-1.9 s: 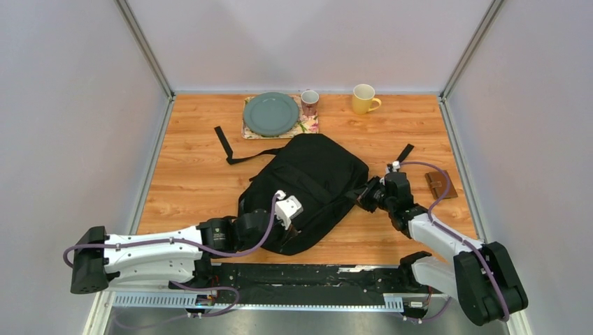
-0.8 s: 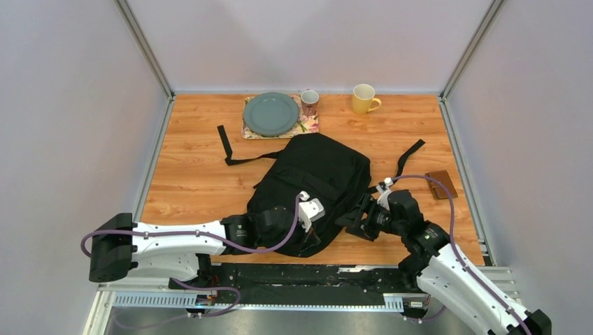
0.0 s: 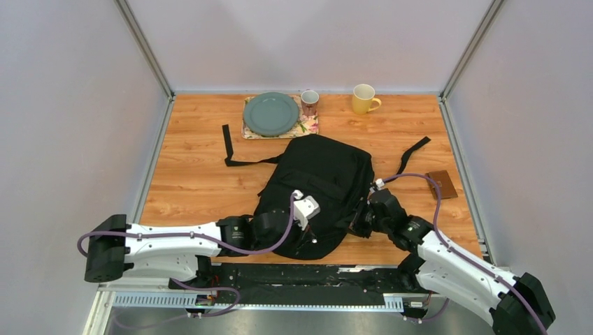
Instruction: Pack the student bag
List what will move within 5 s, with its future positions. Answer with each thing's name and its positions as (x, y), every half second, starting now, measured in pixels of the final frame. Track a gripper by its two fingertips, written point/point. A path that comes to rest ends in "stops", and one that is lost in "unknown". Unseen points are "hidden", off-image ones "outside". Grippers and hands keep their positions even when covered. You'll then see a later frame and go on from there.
black backpack: (316, 193) (319, 194) (307, 193) (295, 192) (288, 192) (289, 192) (289, 192) (289, 191) (294, 187) stops
robot's left gripper: (314, 235)/(314, 235) (287, 235)/(287, 235) (301, 250)/(301, 250) (315, 253)/(315, 253) (313, 245)/(313, 245) (313, 238)/(313, 238) (313, 237)/(313, 237) (313, 235)/(313, 235) (296, 233)/(296, 233) (295, 235)/(295, 235) (308, 234)/(308, 234)
robot's right gripper: (337, 224)/(337, 225) (342, 223)/(343, 223) (344, 220)/(344, 220) (330, 213)/(330, 213) (330, 194)/(341, 192) (336, 211)/(350, 216) (324, 223)/(337, 232) (326, 222)/(326, 222) (339, 206)/(339, 207) (342, 201)/(351, 207) (328, 228)/(342, 236)

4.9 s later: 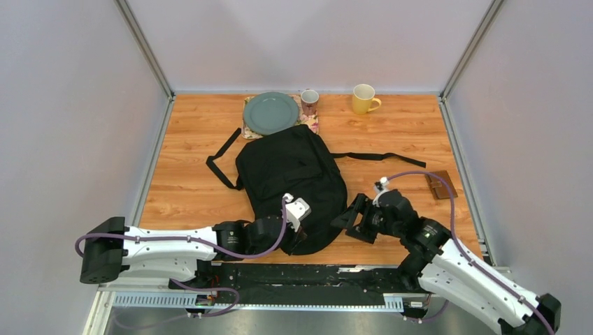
black backpack: (293, 187) (293, 187) (297, 182) (299, 181) (300, 181) (300, 181) (301, 180) (303, 180) (302, 181) stops
robot's left gripper: (306, 235)/(306, 235) (310, 235)/(310, 235) (293, 229)/(293, 229) (283, 232)/(283, 232) (307, 230)/(307, 230) (313, 232)/(313, 232) (310, 231)/(310, 231) (272, 212)/(272, 212) (269, 213)/(269, 213) (242, 206)/(261, 211) (243, 208)/(263, 213)
robot's right gripper: (332, 223)/(345, 232) (317, 229)/(325, 235) (334, 215)/(335, 215) (335, 217)/(343, 222) (326, 236)/(336, 244) (315, 226)/(324, 237) (324, 228)/(324, 228) (328, 223)/(328, 224) (323, 224)/(323, 224) (314, 212)/(326, 212) (346, 164)/(367, 168)

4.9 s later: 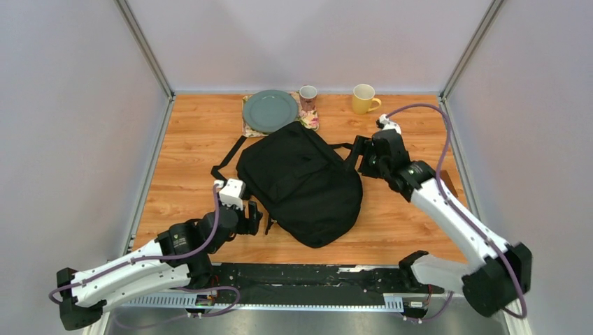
black backpack: (299, 182) (299, 188) (298, 193) (297, 198) stops
robot's left gripper: (242, 207)/(261, 213) (253, 206)/(272, 213) (266, 176)/(288, 181) (305, 178)/(321, 182) (308, 180)/(323, 182) (312, 179)/(321, 180) (314, 177)/(316, 178) stops
robot's right gripper: (345, 162)/(367, 167) (344, 181)/(352, 183) (334, 219)/(334, 220) (332, 223)/(332, 223) (330, 224)/(331, 224) (330, 224)/(331, 224) (331, 224)/(331, 224) (329, 219)/(341, 220) (333, 191)/(341, 193) (320, 189)/(328, 191) (319, 192)/(326, 195)

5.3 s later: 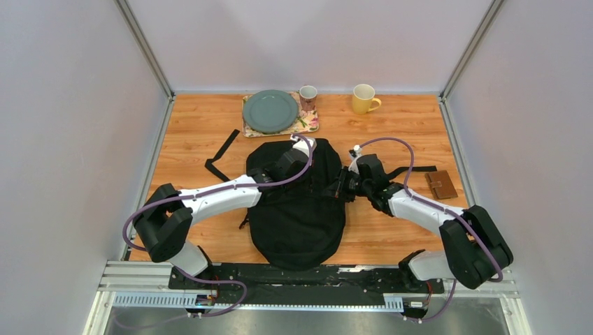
brown leather wallet: (441, 184) (441, 184) (441, 184) (441, 184) hidden hidden (443, 184) (443, 184) (440, 184) (407, 192) (390, 198)
robot's left gripper: (313, 181)/(313, 181) (299, 181)/(299, 181) (263, 185)/(263, 185) (250, 187)/(265, 189) (230, 188)/(250, 189) (245, 193)/(263, 196) (254, 197)/(271, 203) (243, 205)/(261, 213) (233, 202)/(252, 208) stops
robot's right gripper: (321, 192)/(322, 193) (325, 191)/(325, 191) (326, 192)/(326, 192) (328, 188)/(336, 191) (375, 169)/(390, 178) (408, 163)/(428, 178) (429, 173)/(448, 191) (440, 177)/(457, 194) (430, 176)/(446, 189) (405, 183)/(417, 193) (397, 173)/(413, 185)

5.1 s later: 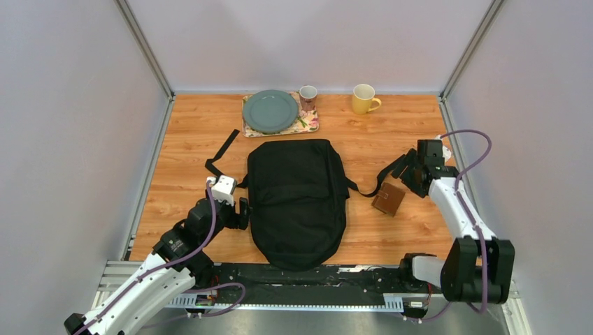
brown leather wallet: (388, 199) (387, 196) (385, 194) (388, 191) (369, 189) (339, 194) (317, 203) (311, 205) (308, 208) (309, 212) (319, 207)
robot's left gripper: (231, 202)/(251, 208) (231, 202)/(251, 208) (231, 203)/(251, 209) (232, 203)/(252, 209) (258, 194)/(276, 203) (291, 191)/(301, 197) (302, 202)/(310, 206) (306, 205)/(307, 205) (302, 206)/(302, 206) (304, 212)/(304, 212) (301, 201)/(304, 207)
robot's right gripper: (396, 175)/(412, 187) (392, 193)/(405, 203) (396, 191)/(397, 192) (400, 191)/(400, 192) (389, 180)/(389, 180) (344, 193)/(344, 194) (325, 196)/(325, 196) (321, 196)/(321, 197) (322, 192)/(331, 192) (315, 206)/(318, 205) (319, 207)/(320, 207)

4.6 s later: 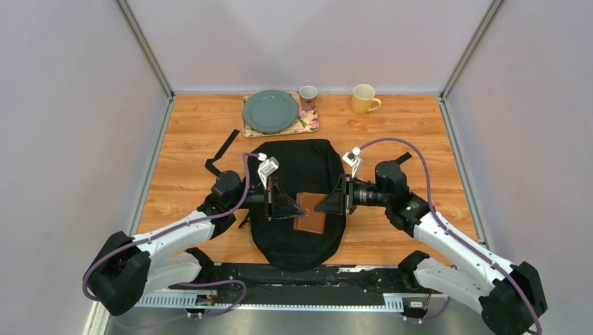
brown leather wallet: (310, 213) (321, 205) (343, 194) (344, 196) stops
robot's left gripper: (305, 212)/(305, 212) (293, 187)/(301, 196) (273, 166)/(290, 173) (264, 166)/(281, 175) (265, 171)/(279, 182) (275, 178)/(283, 191) (273, 183)/(282, 196) (273, 179)/(283, 191) (285, 178)/(294, 192) (283, 180)/(290, 189) (284, 183)/(284, 183)
robot's right gripper: (315, 208)/(317, 207) (327, 202)/(327, 202) (349, 193)/(349, 193) (350, 195)/(350, 195) (348, 196)/(348, 196) stops

